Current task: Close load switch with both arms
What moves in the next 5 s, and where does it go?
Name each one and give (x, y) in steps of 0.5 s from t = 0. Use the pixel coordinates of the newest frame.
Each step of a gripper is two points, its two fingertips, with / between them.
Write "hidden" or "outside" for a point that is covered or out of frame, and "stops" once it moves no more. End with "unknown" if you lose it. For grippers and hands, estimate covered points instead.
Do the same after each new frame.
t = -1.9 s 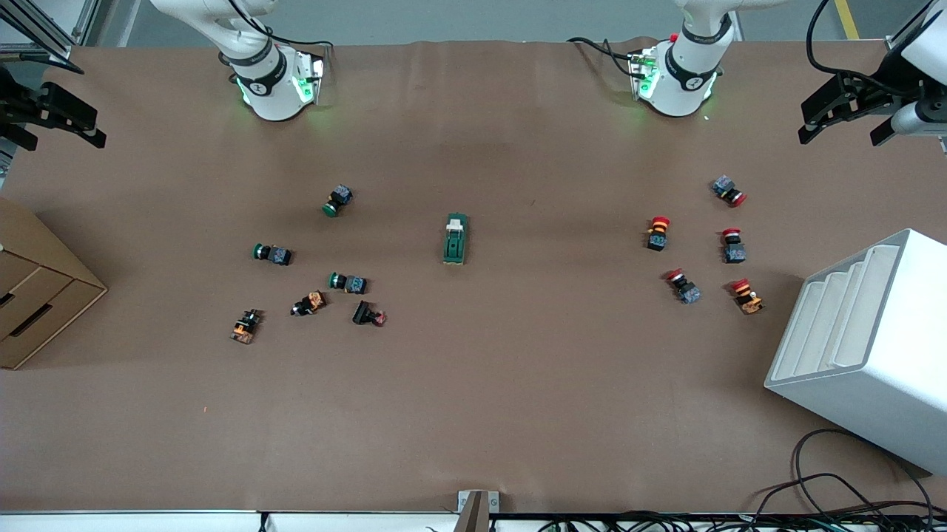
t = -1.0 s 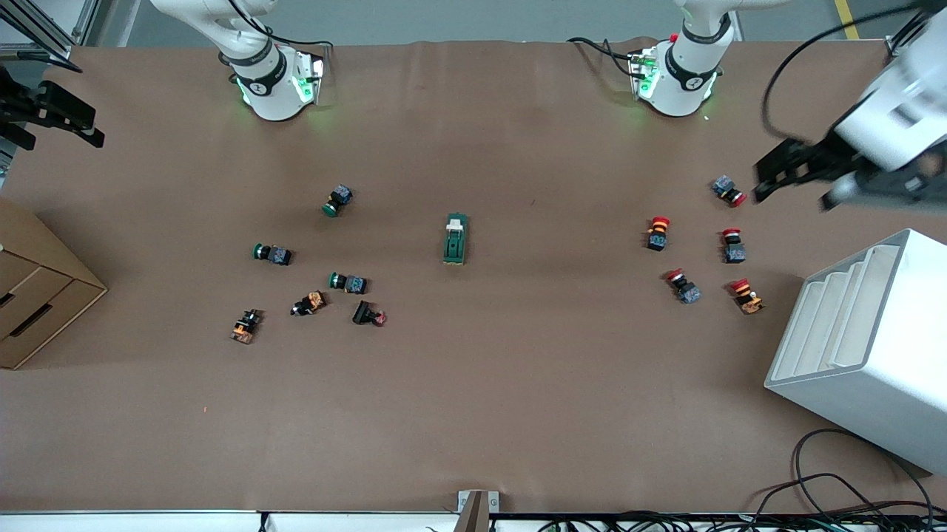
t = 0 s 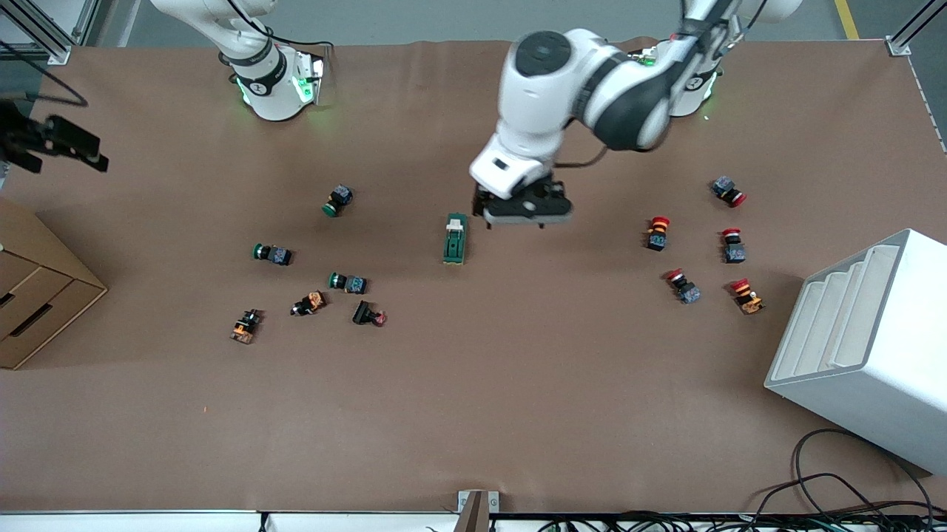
robot's left gripper: (489, 226)/(537, 225) (440, 209)/(482, 205) (441, 207)/(478, 203) (442, 206)/(478, 205) (446, 214)/(481, 212) stops
robot's right gripper: (43, 169)/(105, 168) (83, 213)/(137, 214) (196, 220)/(240, 235) (289, 223)/(327, 247) (369, 232)/(400, 256) (425, 231)/(454, 252) (441, 221)/(470, 240) (447, 220)/(474, 239) stops

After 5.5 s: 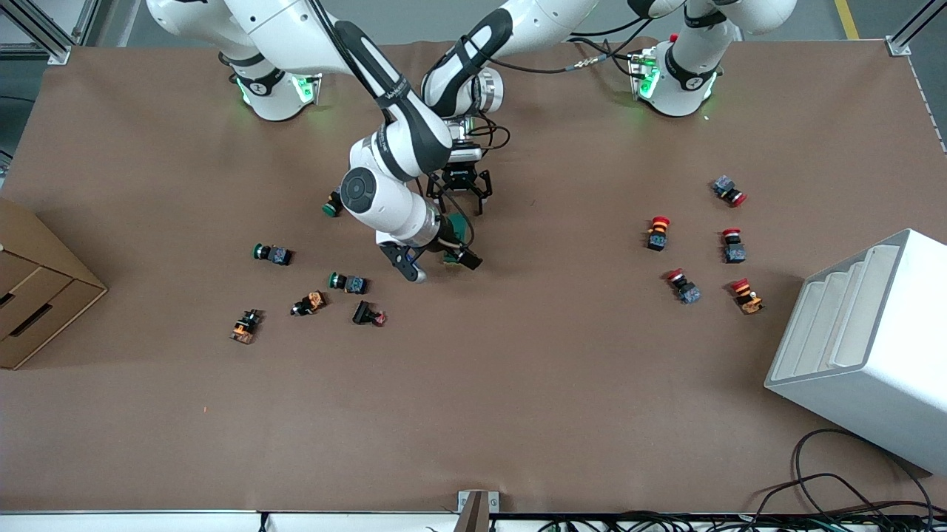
robot's left gripper: (445, 216)/(480, 214) (445, 216)/(480, 214) (445, 216)/(480, 214) (445, 216)/(480, 214) (443, 217)/(478, 215) (435, 222)/(472, 219) (438, 230)/(480, 219) (497, 267)/(544, 247) (638, 278)/(694, 258) (760, 225)/(823, 216) (803, 174)/(870, 173)
robot's right gripper: (454, 239)/(479, 262) (454, 243)/(478, 265) (452, 251)/(477, 273) (443, 260)/(469, 282) (342, 271)/(379, 286) (185, 250)/(235, 249) (66, 238)/(123, 235) (48, 228)/(103, 227) (60, 221)/(119, 217) (43, 203)/(105, 203) (50, 198)/(113, 198)

